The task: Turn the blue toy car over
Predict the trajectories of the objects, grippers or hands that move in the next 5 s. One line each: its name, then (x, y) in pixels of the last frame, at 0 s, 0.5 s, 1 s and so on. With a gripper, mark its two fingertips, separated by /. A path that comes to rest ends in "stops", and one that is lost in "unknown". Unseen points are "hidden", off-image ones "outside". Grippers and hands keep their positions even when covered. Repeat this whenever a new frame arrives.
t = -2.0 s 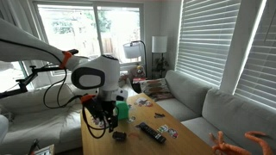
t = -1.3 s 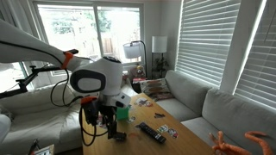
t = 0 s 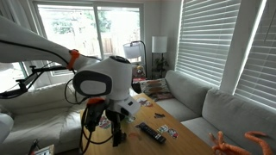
blue toy car: (119, 136) (119, 136) (119, 136) (119, 136) (120, 136) (121, 135) (122, 133) (123, 126) (119, 131) (113, 135) (113, 136)
gripper: (116, 146)/(114, 129) (118, 145)/(118, 129) (122, 142)/(123, 128) (124, 141)/(124, 129) (124, 139)/(125, 132) (125, 139)/(125, 133) (127, 136)/(128, 131) (130, 125)/(131, 122) (124, 133)/(126, 129) (116, 139)/(118, 133) (114, 141)/(119, 129)

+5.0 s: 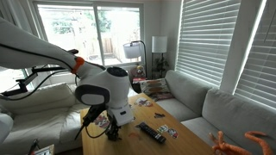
gripper: (114, 141)/(119, 129) (112, 143)/(119, 127) (111, 143)/(119, 126) (103, 140)/(113, 123) (100, 138)/(113, 122) (100, 143)/(115, 128) (104, 148)/(119, 133) (107, 143)/(121, 130) (108, 141)/(122, 128) (110, 136)/(119, 128) (109, 138)/(121, 128)

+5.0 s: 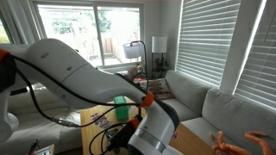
blue toy car: (113, 136) (114, 137) (116, 139) (116, 141) (116, 141) (116, 141) (115, 141) (115, 141) stops
gripper: (109, 138)/(121, 128) (109, 137)/(123, 125) (110, 135)/(122, 123) (108, 139)/(120, 126) (110, 142)/(123, 130) (111, 142)/(124, 131) (112, 141)/(125, 130) (110, 140)/(124, 130) (110, 139)/(120, 131) (111, 138)/(118, 133) (112, 135)/(117, 132)

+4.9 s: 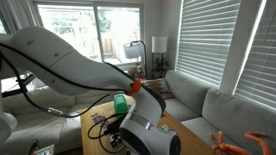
blue toy car: (114, 139) (114, 138) (112, 140) (119, 147) (127, 150) (131, 153) (134, 153) (134, 152) (134, 150) (136, 149) (137, 150)
gripper: (111, 136)/(117, 132) (112, 136)/(118, 132) (111, 143)/(117, 139) (120, 151)/(126, 147) (127, 152)/(133, 146) outside/(135, 152) outside/(137, 153) outside/(138, 150) (132, 150)/(137, 145) (134, 149)/(139, 144) (136, 150)/(141, 145)

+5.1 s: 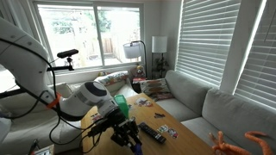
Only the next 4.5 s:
blue toy car: (138, 150) (138, 150) (135, 149) (131, 147) (129, 146) stops
gripper: (136, 150)/(141, 145) (136, 151)/(141, 145) (134, 147)/(138, 142) (131, 144)/(137, 138) (126, 146)/(139, 134) (128, 148)/(143, 133) (133, 142)/(145, 122) (124, 140)/(134, 119) (106, 136)/(116, 115) (100, 147)/(111, 125)

